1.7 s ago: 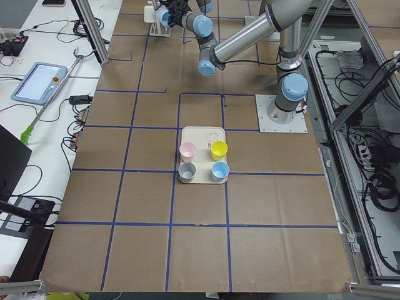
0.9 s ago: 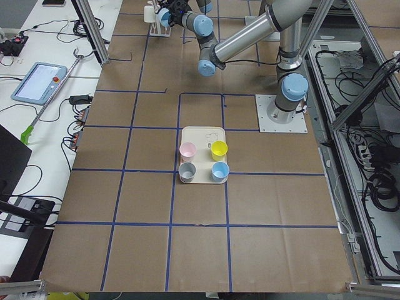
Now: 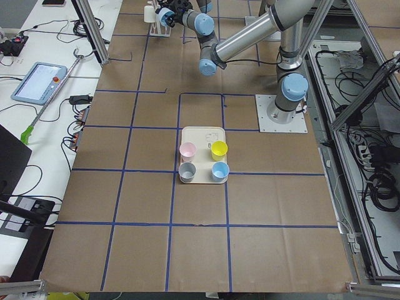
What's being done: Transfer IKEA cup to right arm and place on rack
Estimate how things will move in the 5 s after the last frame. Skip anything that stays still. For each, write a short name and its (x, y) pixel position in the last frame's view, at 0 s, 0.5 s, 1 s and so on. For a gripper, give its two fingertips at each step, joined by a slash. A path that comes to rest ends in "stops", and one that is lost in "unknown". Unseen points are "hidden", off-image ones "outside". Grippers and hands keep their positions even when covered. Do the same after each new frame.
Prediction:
light blue cup: (166, 16) (162, 12) (159, 8) (156, 4) hidden hidden hidden hidden (151, 1) stops
robot's left gripper: (167, 16)/(177, 6) (161, 25)/(172, 12) (153, 40)/(162, 24) (147, 58)/(150, 42) (162, 62)/(162, 48) (179, 53)/(180, 41) (184, 53)/(185, 41) stops
robot's right gripper: (156, 15)/(161, 24) (156, 15)/(161, 24) (151, 8)/(155, 16) outside/(148, 0) outside outside outside outside outside outside outside

